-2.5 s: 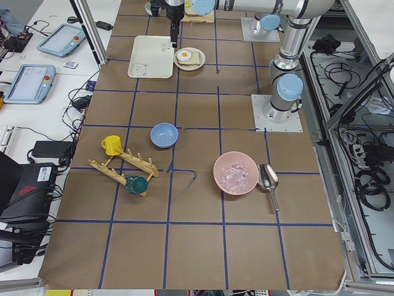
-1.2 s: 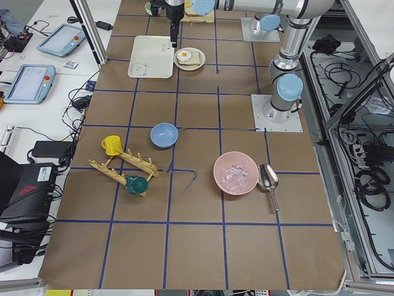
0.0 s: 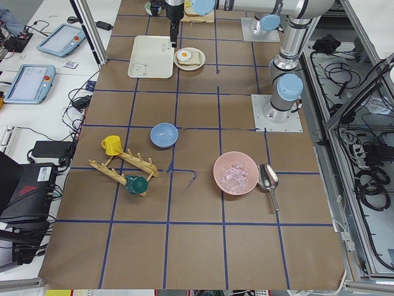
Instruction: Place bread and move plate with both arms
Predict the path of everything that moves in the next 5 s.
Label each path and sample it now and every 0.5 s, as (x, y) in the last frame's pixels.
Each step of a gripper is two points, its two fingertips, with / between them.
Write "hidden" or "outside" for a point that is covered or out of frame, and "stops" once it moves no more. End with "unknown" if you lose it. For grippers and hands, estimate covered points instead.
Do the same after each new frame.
robot's right gripper: outside outside outside outside (191, 0)/outside (190, 11)/(192, 5) (190, 14)/(191, 9) (190, 15)/(192, 10) stops

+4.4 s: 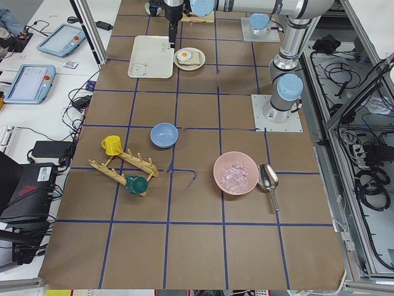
plain bread slice: (193, 11) (193, 11) (193, 11) hidden hidden hidden (191, 22) (191, 33) (191, 44) (189, 51) (187, 54)
robot's right gripper: (190, 16)/(191, 11) (190, 16)/(191, 12) (191, 14)/(191, 13) (189, 7)/(190, 7) outside (183, 6)/(183, 5) (185, 25)/(185, 24) (185, 39)/(186, 38) (185, 45)/(185, 44) (185, 48)/(185, 47) (180, 51)/(183, 48)

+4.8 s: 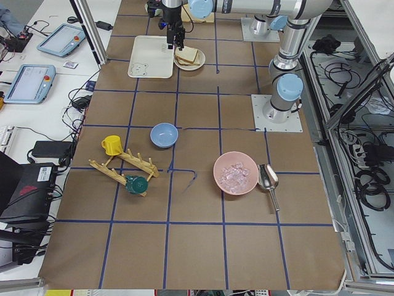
robot's left gripper: (171, 50)/(172, 37) (171, 50)/(172, 37) (171, 50)/(173, 38) (174, 53)/(174, 40) (185, 63)/(183, 50) (192, 65)/(189, 53) (196, 69)/(192, 57) (197, 70)/(192, 58) (196, 72)/(191, 60) (196, 73)/(193, 64) (197, 72)/(194, 65)
robot's right gripper: (182, 50)/(183, 49) (176, 49)/(181, 42) (173, 21)/(177, 12) (180, 0)/outside outside outside outside outside outside stops

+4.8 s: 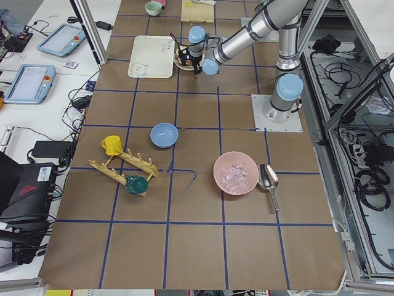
plain bread slice: (187, 54) (187, 53) (186, 51) (181, 47) (174, 42) (156, 38) (151, 40) (149, 45) (147, 49) stops
round cream plate: (189, 59) (189, 57) (189, 56) (184, 51) (177, 47) (159, 43) (153, 45) (151, 49) (149, 54) stops
bread slice with fried egg: (188, 58) (188, 57) (188, 55) (183, 51) (176, 46) (158, 42) (152, 45) (150, 49) (148, 53) stops
robot's left gripper: (197, 73)/(194, 66) (196, 70)/(195, 66) (194, 67)/(194, 66) (191, 60)/(191, 60) (182, 61)/(182, 60) (166, 56)/(165, 56) (153, 58)/(152, 57) (150, 63)/(149, 62) (153, 64)/(153, 63) stops

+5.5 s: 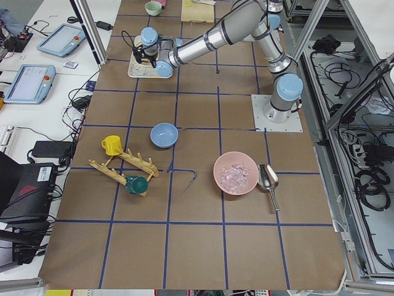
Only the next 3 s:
robot's left gripper: (154, 65)/(152, 61) (152, 63)/(150, 56) (156, 63)/(156, 54) (168, 57)/(168, 46) (174, 50)/(174, 37) (175, 48)/(175, 35) (178, 48)/(177, 35)

